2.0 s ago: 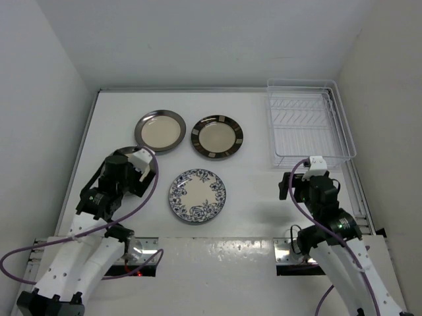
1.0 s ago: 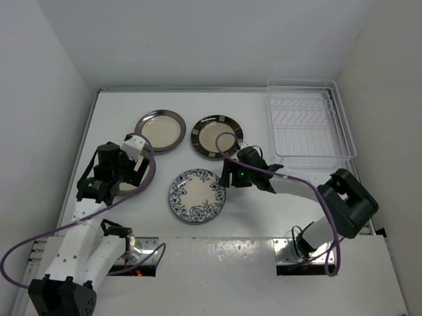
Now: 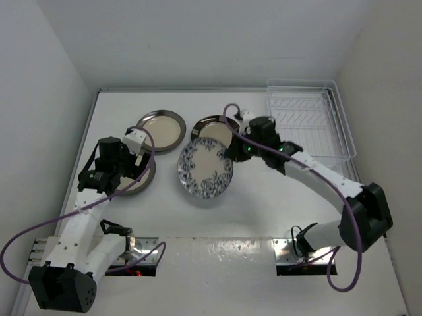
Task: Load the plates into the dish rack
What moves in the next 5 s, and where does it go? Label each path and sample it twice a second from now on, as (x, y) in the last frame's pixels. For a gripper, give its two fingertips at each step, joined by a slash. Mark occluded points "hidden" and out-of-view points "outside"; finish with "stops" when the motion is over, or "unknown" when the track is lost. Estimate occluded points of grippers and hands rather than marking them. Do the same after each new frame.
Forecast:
blue floral plate: (206, 168) (289, 76) (322, 93) (326, 92) (325, 100) stops
gray-rimmed cream plate: (128, 171) (128, 171) (128, 171) (128, 171) (128, 171) (128, 171) (128, 171) (128, 171) (128, 171) (128, 171) (137, 171)
robot's left gripper: (116, 156)/(139, 167) (116, 149)/(139, 160) (124, 129)/(145, 142) (131, 132)/(151, 145) (131, 133)/(151, 146) (131, 132)/(151, 145) (135, 134)/(154, 146) (117, 141)/(138, 141) (93, 179)/(113, 169) (103, 187)/(112, 181) (115, 181)/(116, 180)
robot's right gripper: (226, 152)/(226, 152) (310, 70)/(310, 70) (345, 80)/(345, 80) (347, 69)/(347, 69) (335, 91)/(335, 91) (331, 85)/(347, 81) (293, 82)/(319, 75) (230, 144)/(251, 145) (216, 151)/(236, 150) (215, 149)/(237, 146) (225, 144)/(248, 141)

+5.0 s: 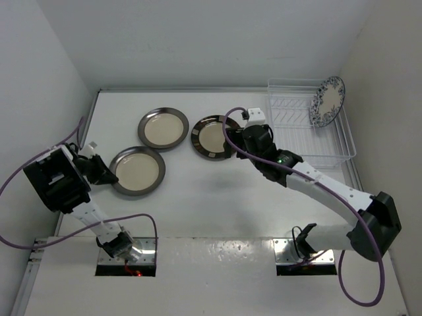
gray-rimmed cream plate: (137, 171) (135, 173) (159, 162) (171, 160) (236, 98) (312, 64) (317, 93) (316, 100) stops
robot's left gripper: (115, 181)/(116, 180) (117, 162)/(118, 162) (151, 146)/(152, 146) (156, 139)/(158, 143) (126, 109)/(145, 116) (124, 121)/(143, 122) (123, 125)/(141, 125) (123, 127)/(142, 127) (134, 145)/(151, 143) (140, 143)/(153, 139) (153, 131)/(153, 131)
robot's right gripper: (225, 144)/(248, 141) (205, 161)/(224, 150) (190, 159)/(204, 145) (192, 153)/(192, 153) (253, 102)/(253, 102) (336, 63)/(337, 63) (331, 85)/(332, 85) (327, 101)/(327, 101) (325, 94)/(344, 97) (329, 84)/(353, 89) (327, 95)/(351, 99)

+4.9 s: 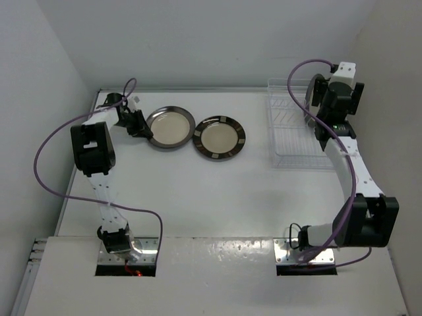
gray-rimmed cream plate: (170, 127) (171, 128) (171, 125) (185, 141) (191, 140) (236, 104) (306, 89) (307, 94) (309, 99) stops
robot's left gripper: (150, 136)/(152, 135) (151, 129)/(151, 129) (151, 110)/(151, 111) (171, 122)/(171, 123) (173, 121)/(173, 121) (149, 103)/(165, 110) (141, 111)/(159, 116) (142, 116)/(159, 120) (142, 118)/(160, 122) (144, 119)/(161, 124) (147, 122)/(164, 126)
robot's right gripper: (327, 92)/(351, 97) (312, 95)/(337, 97) (231, 125)/(246, 115) (204, 126)/(215, 117) (200, 131)/(200, 131) (247, 103)/(247, 103) (330, 78)/(330, 78) (317, 86)/(318, 86) (319, 98)/(322, 98) (317, 87)/(339, 91) (255, 120)/(274, 127)

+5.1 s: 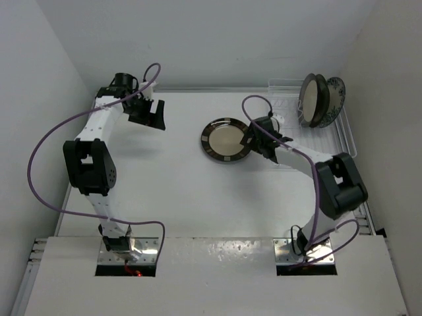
plate with dark checkered rim: (227, 140) (227, 140) (219, 126) (237, 113) (292, 80) (306, 90) (304, 97) (300, 103) stops
robot's left gripper: (148, 123)/(164, 128) (147, 127)/(164, 132) (146, 127)/(163, 132) (146, 127)/(163, 132) (147, 127)/(163, 132) (147, 127)/(163, 132) (147, 127)/(163, 132) (147, 127)/(163, 132) (147, 126)/(164, 131) (153, 137)/(170, 144) (148, 163)/(165, 171)
robot's right gripper: (245, 140)/(261, 148) (237, 142)/(248, 154) (237, 137)/(237, 137) (254, 104)/(254, 104) (312, 64)/(312, 64) (329, 68)/(329, 68) (318, 83)/(318, 83) (309, 84)/(320, 83) (313, 76)/(342, 77) (295, 168)/(316, 180) (298, 192)/(316, 210)

